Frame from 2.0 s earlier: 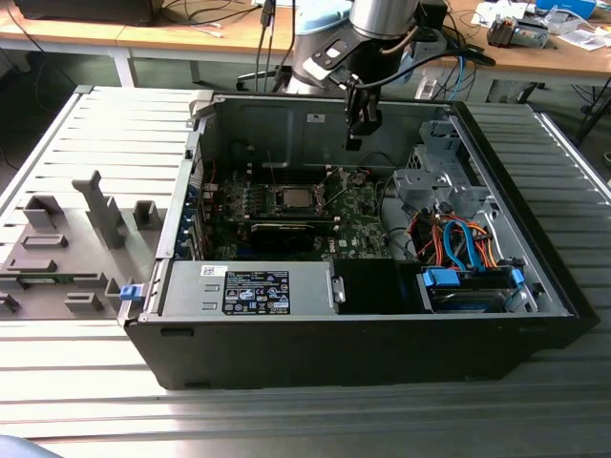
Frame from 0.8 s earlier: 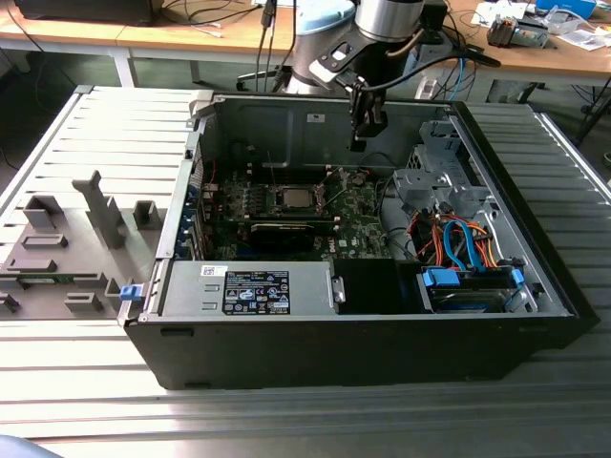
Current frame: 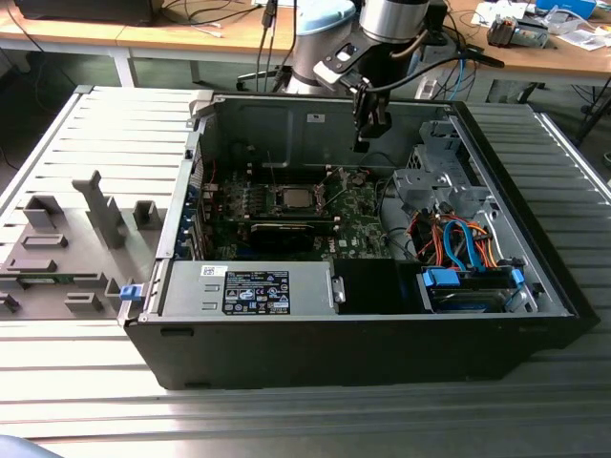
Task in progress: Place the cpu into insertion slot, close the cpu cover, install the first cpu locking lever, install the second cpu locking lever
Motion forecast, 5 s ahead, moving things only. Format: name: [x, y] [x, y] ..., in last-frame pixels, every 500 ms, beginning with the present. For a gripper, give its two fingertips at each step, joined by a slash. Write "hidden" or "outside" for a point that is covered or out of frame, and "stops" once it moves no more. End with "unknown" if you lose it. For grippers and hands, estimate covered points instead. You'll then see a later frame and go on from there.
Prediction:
gripper: [359, 151]/[359, 151] [361, 152]/[361, 151] [363, 152]/[363, 152] [365, 152]/[365, 152] [367, 153]/[366, 153] [368, 153]/[368, 153] [369, 154]/[369, 154] [371, 155]/[370, 155] stops

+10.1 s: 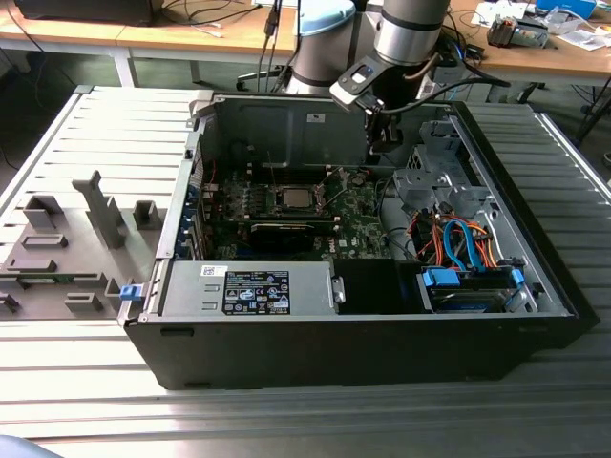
gripper: [370, 163]/[370, 163] [368, 164]/[368, 164] [362, 167]/[362, 167] [360, 169]/[360, 169] [359, 171]/[359, 171] [359, 172]/[359, 171] stops

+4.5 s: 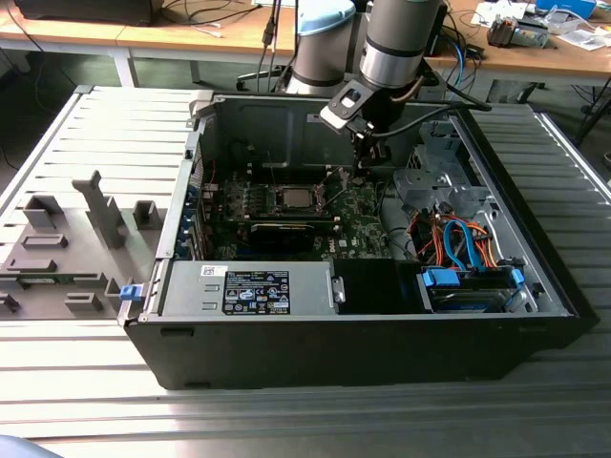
metal CPU socket cover: [333, 186] [333, 186] [333, 186] [333, 186] [330, 185] [326, 184] [322, 183] [314, 185] [304, 188] [300, 195] [298, 198]
gripper: [358, 175]/[358, 175] [358, 176]/[358, 176] [357, 178]/[357, 178] [353, 178]/[353, 178] [347, 178]/[347, 178] [337, 178]/[337, 178] [332, 178]/[332, 177] [329, 178]/[329, 177] [327, 178]/[327, 177] stops

